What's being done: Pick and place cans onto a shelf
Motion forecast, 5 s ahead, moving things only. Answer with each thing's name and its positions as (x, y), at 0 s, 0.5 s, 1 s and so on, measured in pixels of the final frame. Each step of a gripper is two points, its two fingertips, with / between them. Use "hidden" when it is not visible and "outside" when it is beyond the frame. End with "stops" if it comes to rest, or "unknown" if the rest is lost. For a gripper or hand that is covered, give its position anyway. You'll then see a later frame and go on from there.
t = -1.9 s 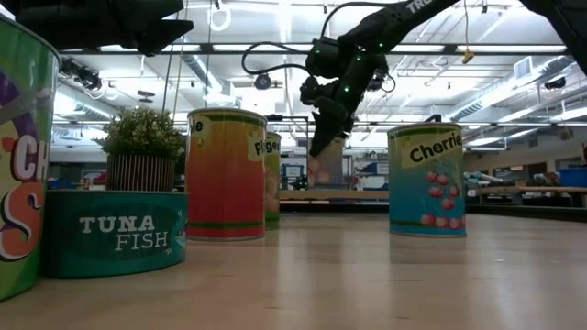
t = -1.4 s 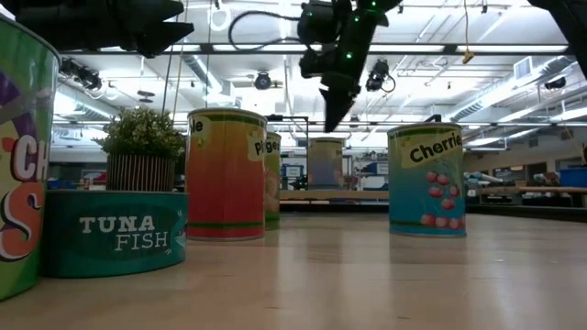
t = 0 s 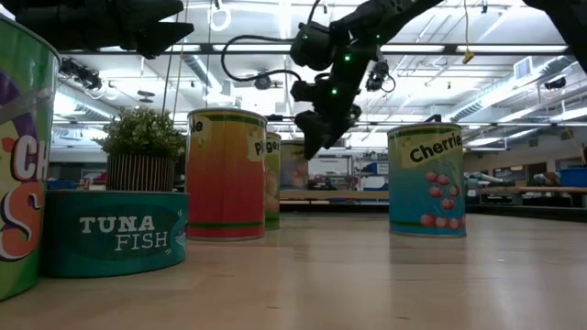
blue cherries can: (427, 180) (427, 180) (427, 180) (427, 180) (427, 180) (427, 180) (427, 180) (427, 180) (436, 180) (422, 172) (388, 159)
robot's right gripper: (307, 158)/(326, 148) (287, 145)/(306, 137) (282, 148)/(303, 139) (280, 137)/(300, 126) (295, 146)/(309, 130) (291, 146)/(305, 132) (307, 124)/(317, 129) (354, 141)/(369, 153) (399, 154)/(422, 165) (451, 172)/(465, 178) (406, 152)/(418, 161)

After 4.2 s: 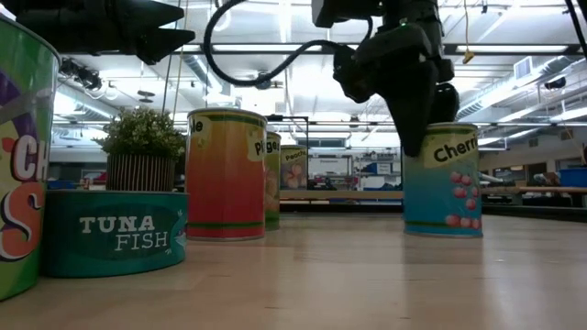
blue cherries can: (442, 180) (408, 167) (375, 153) (344, 147) (337, 162) (333, 164) (332, 164) (332, 164) (318, 164) (307, 164) (300, 164)
robot's right gripper: (415, 154)/(436, 163) (451, 180)/(462, 185) (367, 130)/(381, 137) (340, 147)/(355, 150) (330, 159)/(345, 161) (324, 131)/(340, 135) (359, 137)/(367, 132) (361, 152)/(369, 145) (322, 157)/(335, 154) (333, 161)/(345, 151) (311, 155)/(324, 148)

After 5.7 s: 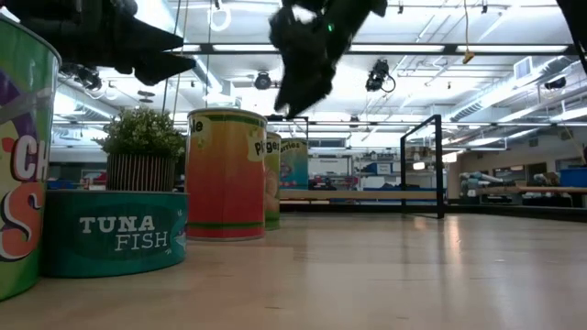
green oranges can: (250, 181) (250, 181) (252, 181) (271, 181) (293, 181) (316, 181) (329, 181) (329, 153) (326, 137) (324, 140) (332, 151)
robot's left gripper: (197, 64)/(185, 42) (205, 113)/(195, 95) (211, 153)/(198, 137) (246, 163)/(240, 154) (291, 165)/(293, 161) (293, 159)/(295, 153) (271, 138)/(267, 128) (242, 104)/(232, 92) (208, 77)/(192, 54) stops
robot's right gripper: (276, 109)/(287, 120) (278, 95)/(281, 111) (301, 129)/(303, 139) (322, 140)/(319, 148) (367, 151)/(357, 157) (331, 157)/(327, 163) (326, 159)/(324, 163) (325, 118)/(328, 125) (328, 133)/(336, 136) (320, 129)/(329, 133) (332, 148)/(341, 149)

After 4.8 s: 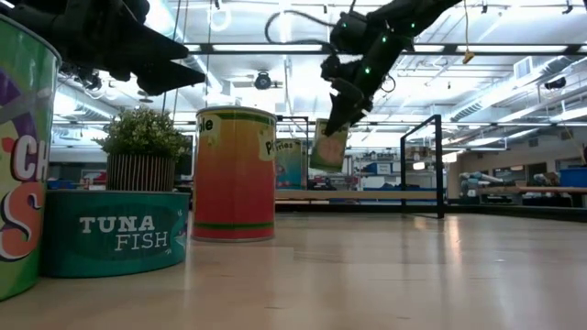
green oranges can: (329, 145) (336, 159) (336, 168) (327, 167) (320, 167) stops
robot's left gripper: (205, 78)/(189, 52) (205, 79)/(189, 53) (205, 81)/(189, 54) (205, 81)/(189, 54) (199, 99)/(184, 74) (198, 146)/(183, 128) (217, 167)/(211, 147) (217, 172)/(206, 152) (202, 180)/(186, 165) (209, 169)/(203, 154) (204, 169)/(191, 154)
robot's right gripper: (326, 135)/(335, 136) (333, 159)/(343, 160) (350, 167)/(358, 164) (342, 162)/(353, 154) (359, 159)/(367, 155) (311, 105)/(307, 118) (300, 126)/(298, 130) (277, 142)/(285, 135) (319, 145)/(316, 148) (279, 145)/(286, 148) (301, 165)/(303, 163)

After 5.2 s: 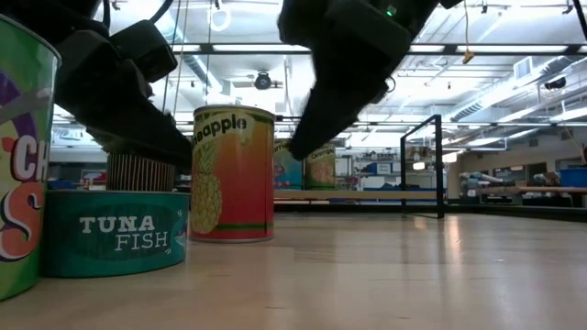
red-orange pineapple can: (233, 174) (246, 174) (251, 175) (289, 141) (321, 121) (327, 152) (330, 163) (331, 164) (329, 164) (321, 164) (321, 164)
robot's left gripper: (204, 168)/(190, 151) (212, 190)/(200, 181) (225, 190)/(213, 184) (223, 192)/(211, 189) (228, 189)/(219, 189) (231, 188)/(226, 189) (236, 184)/(235, 182) (235, 185)/(233, 183) (235, 185)/(232, 183) (231, 190)/(228, 191) (229, 193)/(224, 195)
robot's right gripper: (296, 153)/(299, 160) (251, 177)/(277, 179) (237, 166)/(264, 171) (284, 130)/(293, 132) (316, 121)/(323, 119) (322, 150)/(327, 150) (323, 159)/(330, 156) (343, 166)/(348, 158) (352, 167)/(360, 152) (339, 159)/(346, 145) (341, 155)/(350, 142)

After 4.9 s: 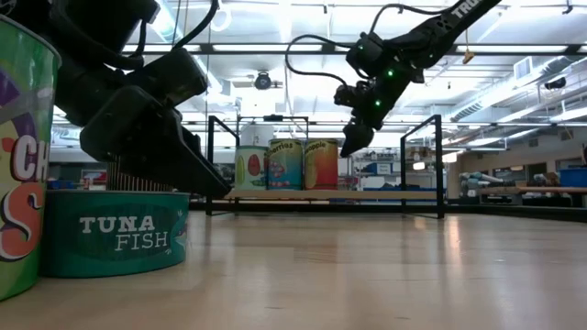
teal tuna fish can: (112, 233) (112, 233) (112, 233) (112, 233) (112, 233) (119, 233) hidden hidden hidden (277, 216) (277, 216)
green can with smiley face: (14, 158) (14, 158) (14, 158) (14, 158) (14, 158) (20, 157) (175, 163) (244, 170) (284, 177) (336, 162) (378, 134)
robot's left gripper: (230, 192)/(225, 195) (224, 194)/(210, 192) (117, 194)/(54, 148) outside outside outside (132, 247)/outside (265, 194)/(286, 183) (302, 168)/(327, 155) (334, 149)/(353, 127) (377, 119)/(403, 106)
robot's right gripper: (341, 156)/(350, 141) (349, 159)/(357, 143) (355, 148)/(361, 136) (328, 107)/(331, 112) (307, 17)/(303, 57) outside/(304, 55) outside/(310, 48) outside/(338, 51) (404, 51)/(380, 88) (443, 76)/(411, 102) (495, 141)/(464, 142)

